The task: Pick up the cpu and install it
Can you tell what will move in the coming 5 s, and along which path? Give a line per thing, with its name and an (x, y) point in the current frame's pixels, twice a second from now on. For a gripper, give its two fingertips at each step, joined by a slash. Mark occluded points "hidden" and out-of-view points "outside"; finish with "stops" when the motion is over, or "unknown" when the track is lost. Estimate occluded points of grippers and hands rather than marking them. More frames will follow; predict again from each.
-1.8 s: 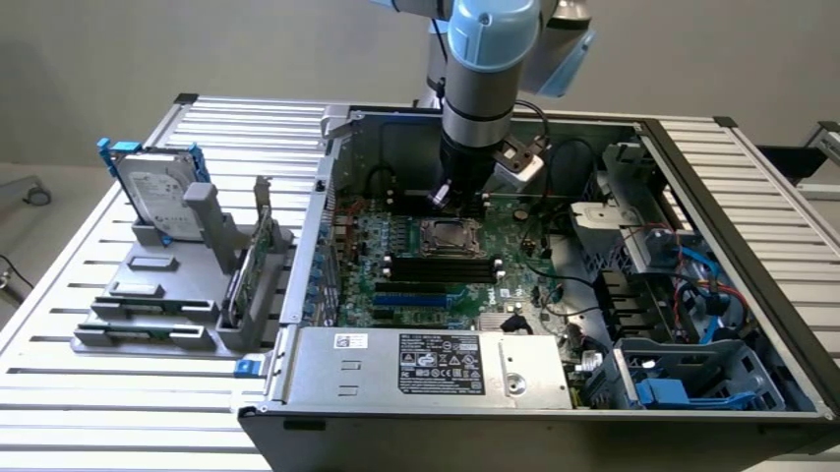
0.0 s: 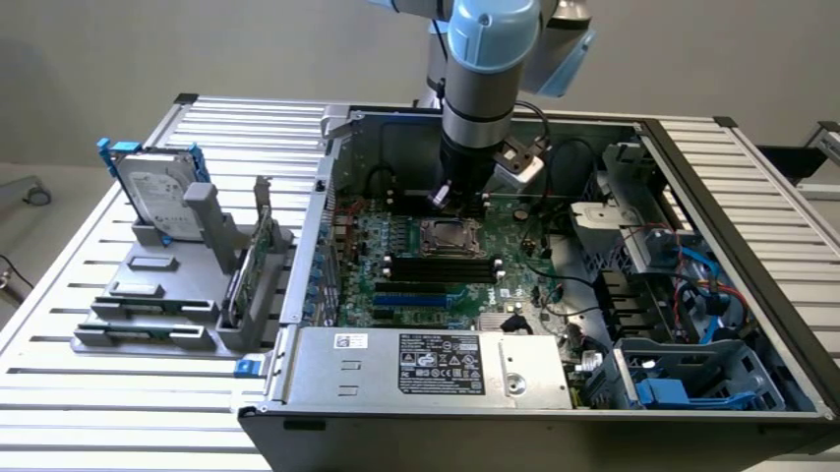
gripper: (459, 214)/(460, 214) (459, 214)/(460, 214) (460, 213)/(460, 213) (460, 207)/(461, 207) (459, 206)/(459, 205) (457, 208)/(457, 207) (453, 209)/(453, 208) (449, 209)/(450, 209) (442, 214)/(442, 213) stops

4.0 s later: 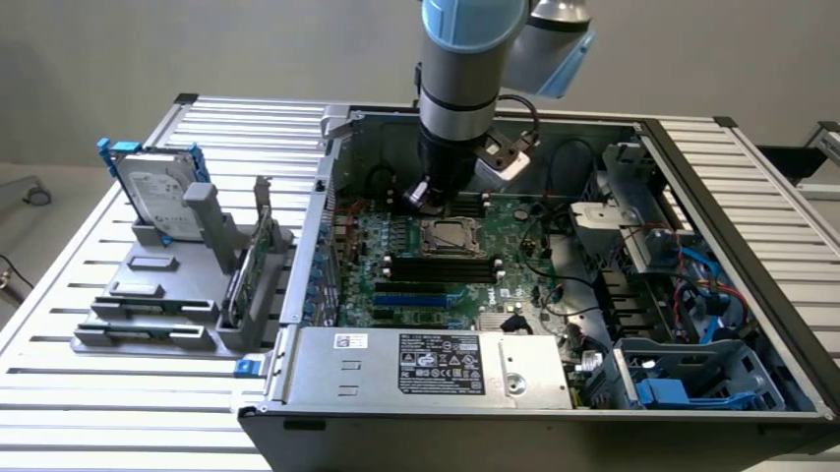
gripper: (442, 214)/(442, 213) (442, 215)/(442, 214) (443, 216)/(443, 216) (443, 217)/(444, 217) (443, 220)/(443, 220) (440, 223)/(440, 223) (435, 225)/(435, 224) (435, 222)/(435, 222) (435, 227)/(435, 227) (432, 231)/(433, 231) (430, 235)/(430, 235)

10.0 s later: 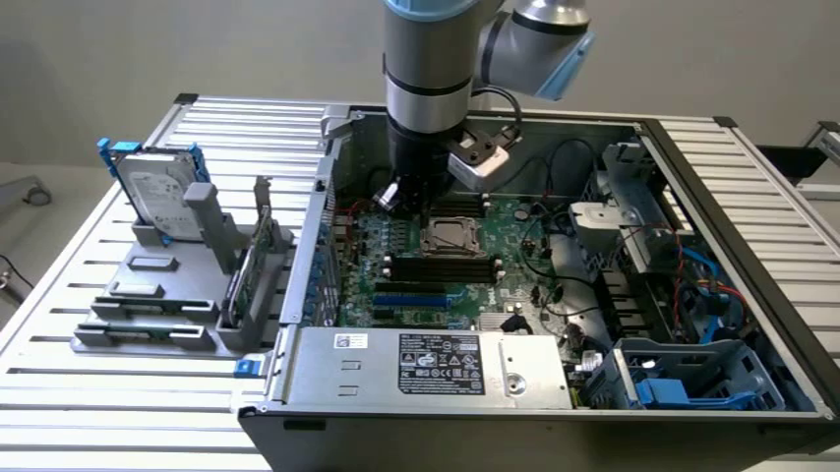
gripper: (420, 223)/(420, 223) (426, 228)/(427, 227) (428, 234)/(428, 233) (427, 239)/(428, 238) (425, 243)/(426, 243) (424, 246)/(424, 246) stops

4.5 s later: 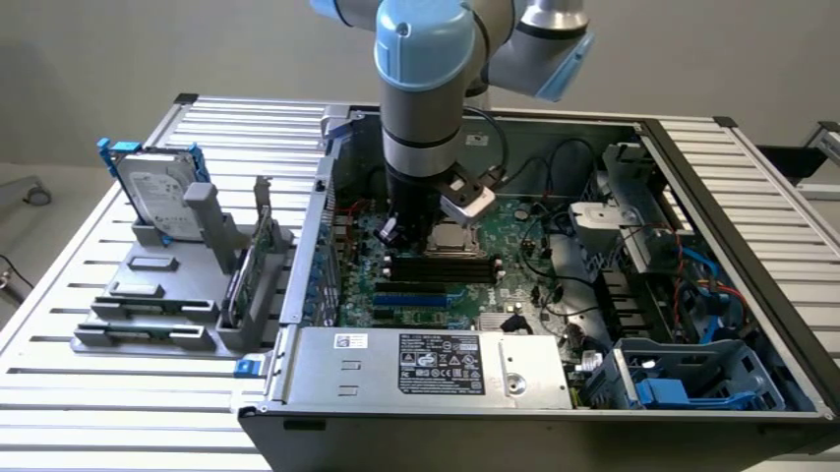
gripper: (418, 249)/(419, 249) (418, 249)/(419, 248) (418, 248)/(419, 248) (419, 249)/(419, 249) (418, 249)/(419, 249) (419, 243)/(419, 243) (418, 234)/(418, 234) (417, 230)/(417, 230) (415, 227)/(416, 226) (414, 223)/(414, 223) (412, 219)/(413, 219)

